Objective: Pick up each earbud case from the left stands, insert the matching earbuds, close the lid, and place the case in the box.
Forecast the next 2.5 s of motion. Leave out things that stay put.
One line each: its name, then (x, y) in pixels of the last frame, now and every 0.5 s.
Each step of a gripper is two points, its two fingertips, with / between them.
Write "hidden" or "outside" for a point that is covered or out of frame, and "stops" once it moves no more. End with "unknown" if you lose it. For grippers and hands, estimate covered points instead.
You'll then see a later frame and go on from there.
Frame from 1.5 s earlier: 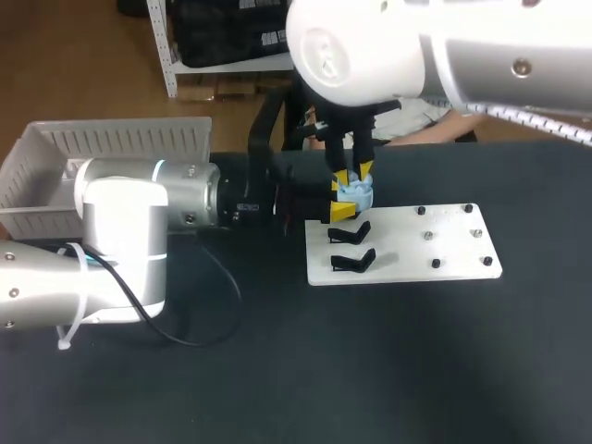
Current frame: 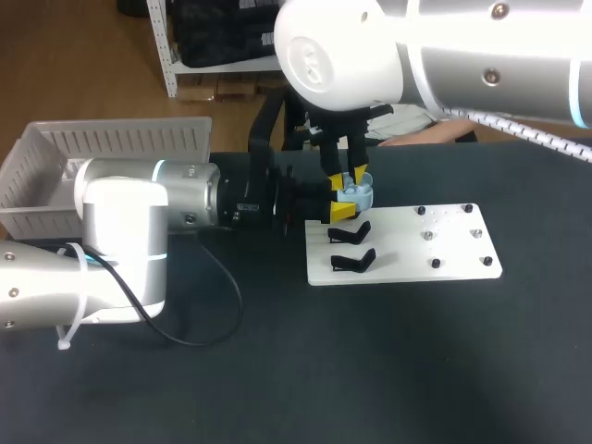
robot's right gripper: (345, 186)/(355, 182) (345, 187)/(355, 184) (336, 186)/(360, 177) (347, 147)/(404, 142) (365, 177)/(423, 173) (369, 161)/(429, 156)

